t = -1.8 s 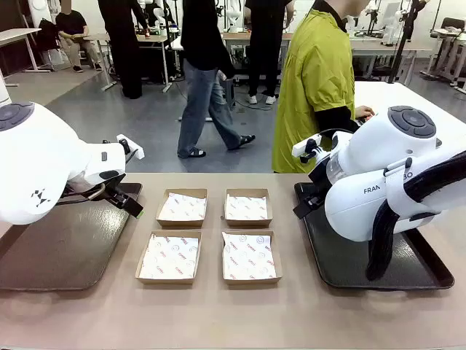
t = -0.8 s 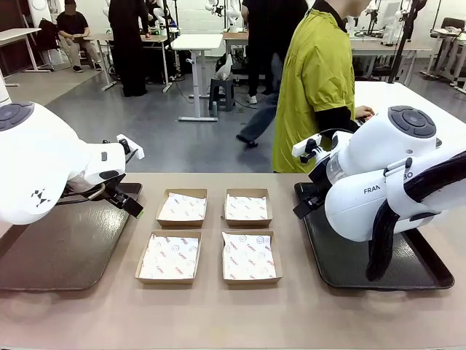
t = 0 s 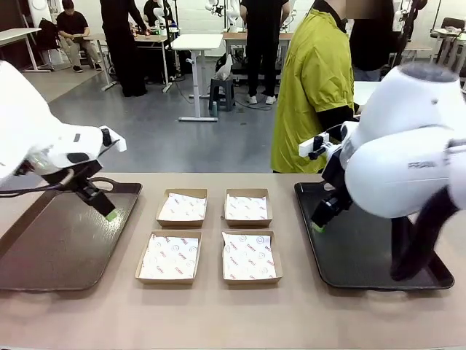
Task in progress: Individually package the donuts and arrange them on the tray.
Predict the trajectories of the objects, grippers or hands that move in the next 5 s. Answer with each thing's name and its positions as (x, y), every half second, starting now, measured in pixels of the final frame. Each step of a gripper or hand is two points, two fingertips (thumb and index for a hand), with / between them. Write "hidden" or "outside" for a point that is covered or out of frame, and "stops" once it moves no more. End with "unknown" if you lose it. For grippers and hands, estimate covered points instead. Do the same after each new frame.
chocolate sprinkled donut: hidden hidden (395, 113) (391, 114) (354, 123) (307, 128) (262, 127) (245, 139) (241, 146) (234, 147) (234, 144)
yellow frosted donut: hidden hidden hidden (387, 125) (332, 128) (273, 127) (226, 123) (207, 134) (197, 140) (189, 145) (189, 143)
red frosted donut: hidden hidden (367, 111) (362, 110) (335, 115) (297, 117) (261, 115) (250, 125) (244, 129) (233, 130) (232, 128)
dark purple donut with white flakes: hidden hidden (368, 120) (358, 119) (314, 119) (266, 116) (228, 112) (215, 121) (206, 125) (193, 128) (192, 126)
small black serving tray: hidden hidden (383, 122) (378, 122) (336, 127) (287, 127) (242, 125) (225, 136) (217, 141) (209, 145) (209, 142)
hand on the left: outside outside (397, 126)/(395, 134) (371, 129)/(368, 136) (309, 126)/(304, 133) (246, 120)/(241, 127) (204, 114)/(199, 120) (186, 123)/(181, 128) (174, 128)/(167, 133) (160, 134)/(154, 140) (160, 133)/(154, 139)
hand on the right: outside outside (368, 105)/(374, 105) (374, 106)/(379, 106) (353, 116)/(360, 118) (320, 121)/(327, 125) (282, 121)/(289, 127) (272, 133)/(280, 139) (269, 138)/(277, 144) (260, 137)/(267, 143) (259, 134)/(265, 139)
robot's left gripper: (115, 219)/(93, 200) (87, 213)/(67, 192) (97, 205)/(81, 196) (53, 174)/(66, 195) (18, 162)/(38, 198) (22, 165)/(28, 199) stops
robot's right gripper: (341, 208)/(316, 227) (369, 204)/(341, 225) (362, 205)/(339, 208) (397, 195)/(401, 168) (428, 208)/(443, 174) (423, 204)/(432, 172) stops

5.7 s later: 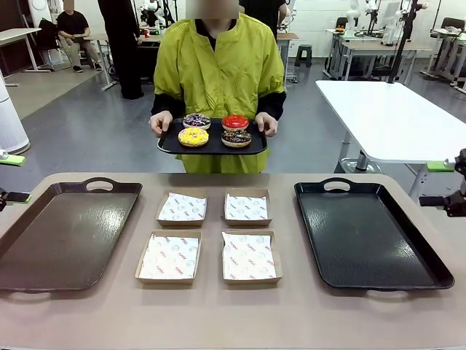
paper-lined cardboard box: (251, 257) (251, 257) (251, 257) (251, 257) (251, 257) (251, 257) (251, 257) (251, 257) (251, 256) (250, 256) (248, 240)
chocolate sprinkled donut: (236, 139) (240, 134) stops
yellow frosted donut: (193, 137) (199, 132) stops
red frosted donut: (235, 122) (240, 119) stops
dark purple donut with white flakes: (196, 122) (203, 118) stops
small black serving tray: (213, 137) (218, 133) stops
hand on the left: (165, 128)/(159, 134) (173, 123)/(166, 129) (176, 122)/(170, 127) (177, 121)/(171, 127) (176, 121)/(170, 127) (176, 121)/(169, 127) (177, 120)/(170, 126) (177, 120)/(171, 126) (177, 121)/(170, 127) stops
hand on the right: (261, 128)/(267, 133) (265, 125)/(273, 131) stops
robot's right gripper: (422, 203)/(429, 169) (383, 163)/(366, 130) (336, 194)/(302, 178) (309, 234)/(272, 227) (305, 252)/(269, 248) (307, 252)/(270, 248) (302, 253)/(265, 252) (294, 256)/(262, 255) (287, 259)/(265, 259) (277, 258)/(274, 258) (275, 248)/(274, 248)

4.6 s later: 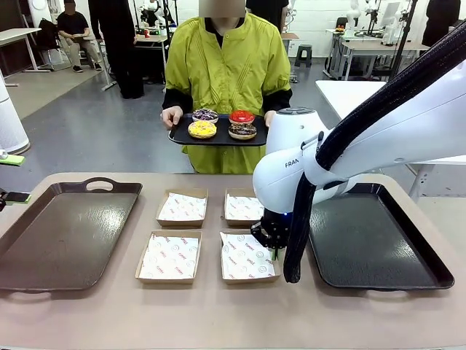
paper-lined cardboard box: (250, 256) (248, 233) (249, 198) (253, 161) (254, 146) (254, 146) (253, 145) (253, 145) (253, 146) (271, 153) (316, 169)
chocolate sprinkled donut: (242, 131) (242, 131) (241, 131) (241, 131) (241, 130) (243, 129) (245, 128) (247, 134) (250, 141) (269, 151) (312, 169)
yellow frosted donut: (202, 130) (201, 130) (200, 131) (198, 131) (199, 133) (200, 135) (202, 138) (199, 137) (197, 136) (195, 135) (192, 134)
red frosted donut: (241, 117) (241, 116) (240, 116) (240, 117) hidden hidden hidden hidden hidden (236, 122) (233, 122)
dark purple donut with white flakes: (205, 117) (204, 115) (203, 116) (202, 116) (202, 118) (203, 120) (205, 122) (202, 123) (200, 124) (198, 124) (195, 123)
small black serving tray: (221, 131) (219, 131) (218, 131) (217, 131) (217, 133) (219, 135) (220, 138) (218, 137) (215, 136) (213, 135) (210, 135)
hand on the left: (176, 122)/(170, 128) (173, 121)/(165, 127) (193, 122)/(190, 127) (231, 124)/(236, 128) (246, 124)/(255, 127) (246, 122)/(257, 126) (246, 120)/(258, 124) (214, 122)/(220, 130) (182, 123)/(182, 135) (162, 125)/(159, 138) (161, 126)/(157, 136)
hand on the right: (268, 125)/(273, 131) (267, 125)/(272, 131) (266, 124)/(271, 130) (264, 124)/(269, 130) (264, 125)/(269, 131) (265, 127)/(270, 132) (266, 128)/(271, 133) (265, 127)/(269, 133) (264, 126)/(268, 133) (262, 126)/(266, 133) (260, 127)/(264, 134)
robot's left gripper: (23, 167)/(29, 200) (23, 167)/(29, 200) (23, 167)/(29, 200) (23, 167)/(29, 200) (23, 167)/(29, 200) (23, 167)/(29, 200) (23, 167)/(29, 200) (23, 167)/(29, 200) (23, 167)/(29, 200) (24, 166)/(30, 200) (63, 145)/(52, 180)
robot's right gripper: (276, 258)/(275, 257) (275, 241)/(275, 241) (283, 169)/(283, 169) (283, 143)/(283, 143) (280, 141)/(280, 141) (281, 141)/(281, 141) (281, 141)/(281, 141) (281, 141)/(281, 141) (281, 141)/(281, 141) (281, 140)/(281, 140) (332, 140)/(332, 140)

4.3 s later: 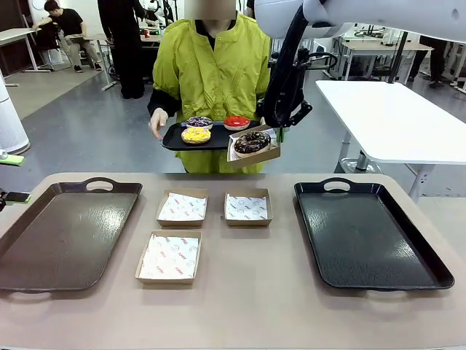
paper-lined cardboard box: (253, 146) (298, 163) (343, 179) (366, 197) (366, 197) (366, 197) (366, 197) (364, 208) (359, 225) (350, 237) (346, 246)
chocolate sprinkled donut: (252, 144) (295, 162) (337, 179) (358, 199) (359, 199) (359, 198) (359, 198) (356, 209) (351, 226) (344, 238) (340, 247)
yellow frosted donut: (196, 136) (193, 135) (190, 134) (194, 133) (203, 130) (208, 129) stops
red frosted donut: (237, 122) (234, 122) (231, 122) (234, 121) (242, 119) (248, 118) stops
dark purple donut with white flakes: (199, 124) (196, 123) (193, 122) (197, 121) (205, 118) (210, 117) stops
small black serving tray: (214, 136) (211, 135) (209, 134) (213, 133) (221, 131) (227, 129) stops
hand on the left: (162, 124)/(159, 139) (161, 125)/(158, 136) (161, 127)/(156, 134) (166, 126)/(161, 132) (175, 123)/(170, 129) (181, 121)/(175, 127) stops
hand on the right: (263, 125)/(267, 133) (261, 127)/(265, 134) (259, 128)/(263, 135) (262, 128)/(267, 134) (270, 126)/(274, 132) (275, 125)/(280, 131) stops
robot's left gripper: (23, 167)/(29, 200) (40, 154)/(40, 189) (97, 153)/(72, 179) (142, 196)/(106, 203) (158, 224)/(123, 225) (164, 230)/(128, 232) (163, 230)/(128, 232) (157, 244)/(120, 240) (152, 257)/(112, 250) (159, 260)/(122, 257) (160, 260)/(129, 258)
robot's right gripper: (281, 141)/(281, 141) (300, 135)/(300, 135) (378, 165)/(378, 165) (396, 195)/(395, 195) (396, 195)/(395, 195) (396, 194)/(395, 194) (396, 194)/(395, 194) (396, 204)/(395, 204) (393, 228)/(393, 228) (377, 234)/(377, 234) (376, 246)/(369, 245)

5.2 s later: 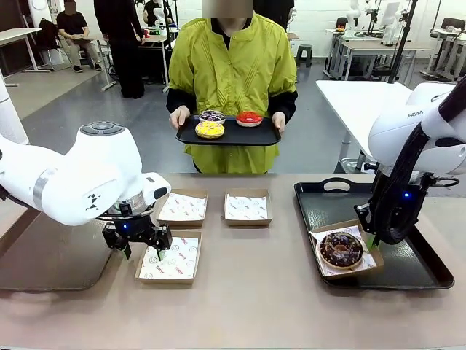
paper-lined cardboard box: (170, 257) (168, 257) (167, 258) (165, 252) (157, 217) (160, 179) (166, 163) stops
yellow frosted donut: (210, 131) (210, 131) (210, 131) (209, 131) (208, 132) (208, 130) (208, 130) (208, 127) (200, 123) (184, 141) (175, 156)
hand on the left: (181, 122)/(176, 128) (181, 123)/(176, 129) (181, 123)/(176, 129) (181, 123)/(176, 129) (181, 123)/(175, 129) (186, 115)/(180, 124) (202, 113)/(201, 123) (214, 118)/(221, 128) (206, 114)/(213, 123) (198, 137)/(193, 142) (191, 145)/(179, 150)
robot's left gripper: (151, 261)/(140, 260) (149, 258)/(147, 258) (149, 257)/(148, 257) (146, 256)/(146, 256) (133, 210)/(133, 210) (138, 171)/(138, 171) (145, 159)/(144, 159) stops
robot's right gripper: (389, 246)/(359, 242) (392, 244)/(355, 237) (393, 243)/(355, 236) (398, 241)/(360, 231) (451, 218)/(431, 193) outside outside outside stops

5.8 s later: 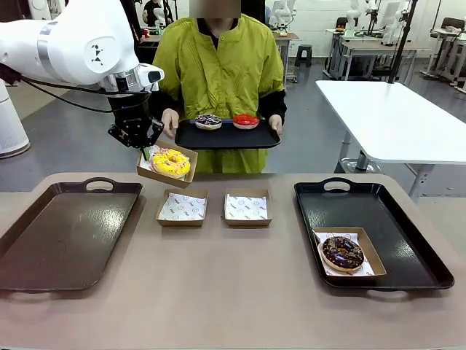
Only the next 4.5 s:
paper-lined cardboard box: (167, 164) (125, 160) (77, 186) (55, 202) (51, 208) (49, 211) (56, 211) (63, 217) (67, 226) (72, 233)
yellow frosted donut: (170, 163) (133, 160) (89, 186) (66, 203) (62, 210) (60, 213) (67, 212) (73, 220) (77, 228) (82, 233)
red frosted donut: (245, 121) (237, 122) (236, 122) (240, 122) (247, 120) (250, 120) stops
dark purple donut with white flakes: (208, 122) (199, 122) (198, 122) (202, 122) (210, 120) (213, 118) stops
small black serving tray: (228, 134) (216, 135) (216, 136) (220, 136) (227, 133) stops
hand on the left: (175, 126)/(171, 137) (168, 127)/(163, 133) (167, 128)/(162, 134) (172, 128)/(166, 133) (180, 125)/(174, 131) (183, 123)/(178, 129) stops
hand on the right: (274, 128)/(279, 134) (264, 130)/(269, 136) (264, 129)/(269, 135) (269, 131)/(273, 136) (275, 128)/(279, 134) stops
robot's left gripper: (146, 159)/(146, 159) (106, 156)/(106, 156) (59, 182)/(58, 182) (33, 197)/(32, 197) (26, 205)/(25, 205) (26, 204)/(26, 204) (31, 204)/(31, 204) (43, 215)/(43, 215) (45, 222)/(45, 222) (52, 231)/(52, 231)
robot's right gripper: outside (423, 158)/(410, 125) (348, 152)/(324, 129) (314, 168)/(287, 153) (308, 176)/(281, 161) (309, 175)/(281, 160) (301, 184)/(271, 176) (285, 198)/(256, 194) (285, 205)/(256, 203) (286, 205)/(257, 203)

